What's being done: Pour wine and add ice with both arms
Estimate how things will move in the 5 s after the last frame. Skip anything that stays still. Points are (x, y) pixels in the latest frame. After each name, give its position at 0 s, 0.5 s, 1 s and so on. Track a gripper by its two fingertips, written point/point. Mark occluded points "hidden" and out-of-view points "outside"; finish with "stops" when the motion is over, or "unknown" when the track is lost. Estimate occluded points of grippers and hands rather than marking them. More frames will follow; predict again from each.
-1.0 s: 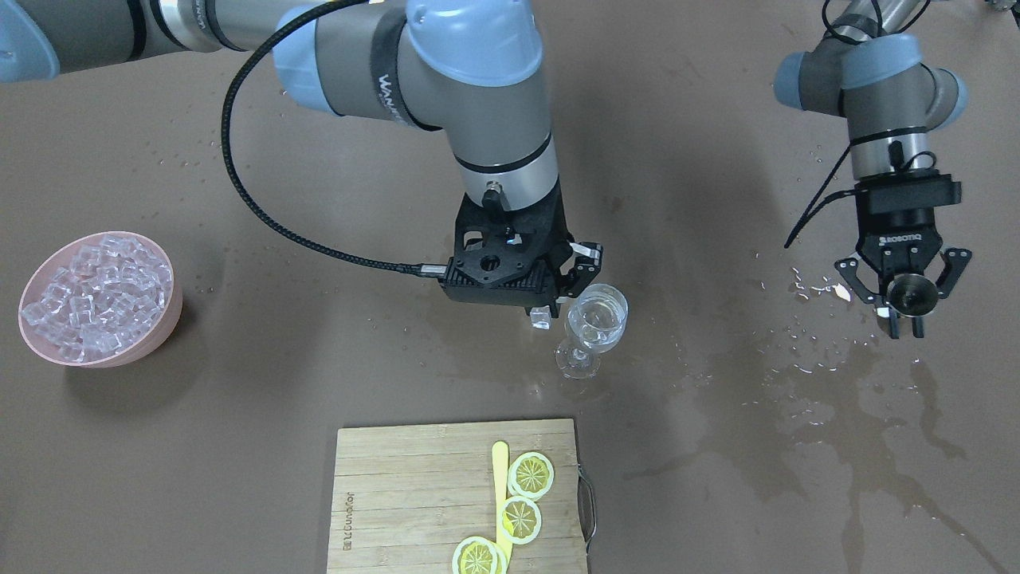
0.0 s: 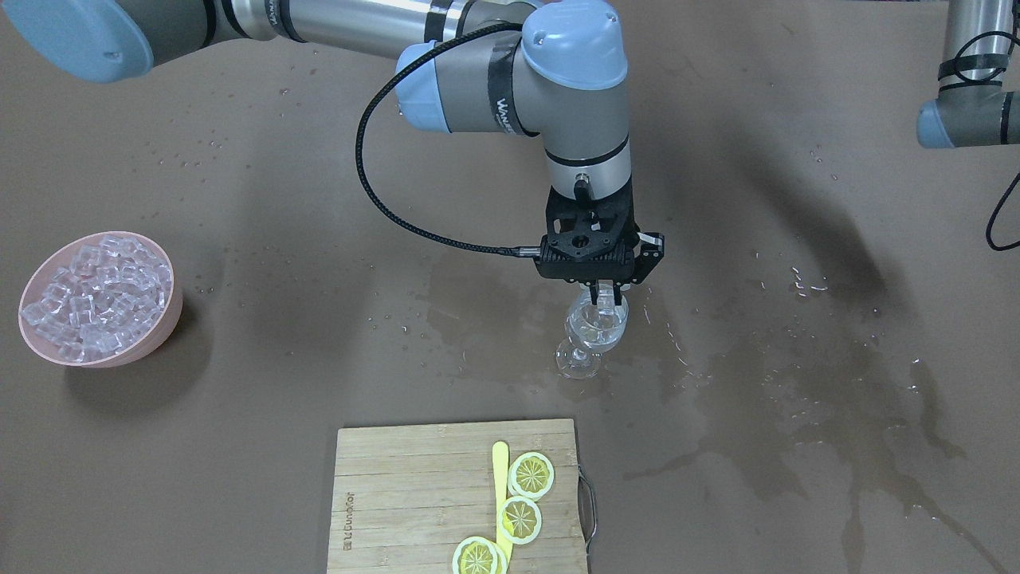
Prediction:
clear ice cube: (606, 298) (601, 309) (597, 320) stops
steel jigger: hidden hidden (1001, 327) (993, 326) (978, 324) (969, 325) (963, 328) (958, 332) (953, 336) stops
robot's left gripper: outside outside outside/(1006, 343) (998, 347)/(984, 347) (975, 345)/(961, 344) (958, 348)/(945, 347) (952, 350)/(939, 349) (945, 351)/(932, 350) (942, 356)/(929, 355) (948, 361)/(936, 360) (949, 365)/(936, 365)
robot's right gripper: (619, 303)/(600, 303) (626, 303)/(594, 303) (641, 305)/(567, 306) (512, 357)/(433, 361) (257, 414)/(177, 422) (19, 427)/outside outside outside outside outside outside

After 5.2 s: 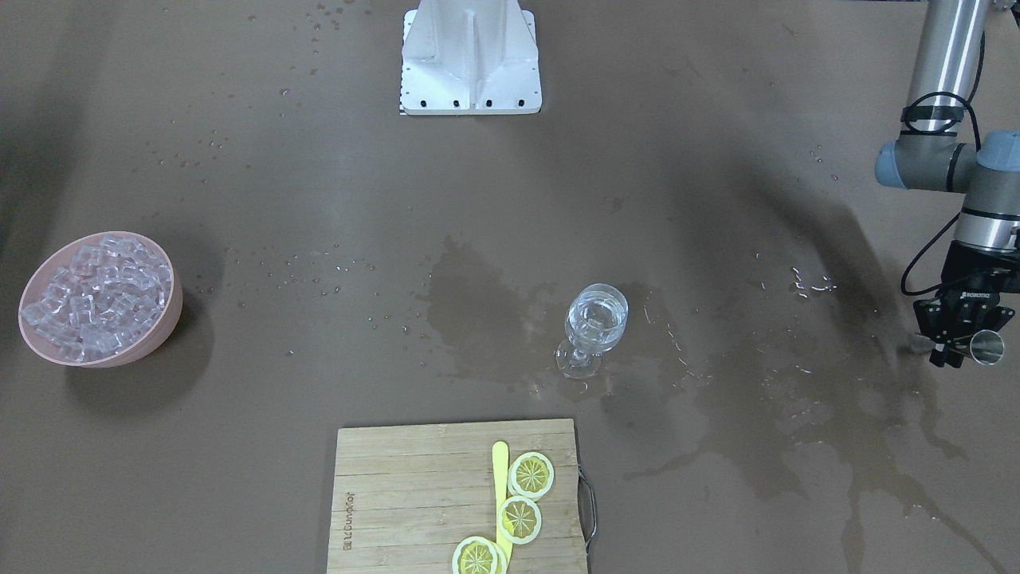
robot's left gripper: (949, 366)/(936, 365) (956, 366)/(929, 364) (962, 362)/(921, 359) (961, 352)/(912, 347) (963, 347)/(914, 341) (983, 344)/(933, 338) (1003, 345)/(952, 339) outside/(994, 333) outside outside outside

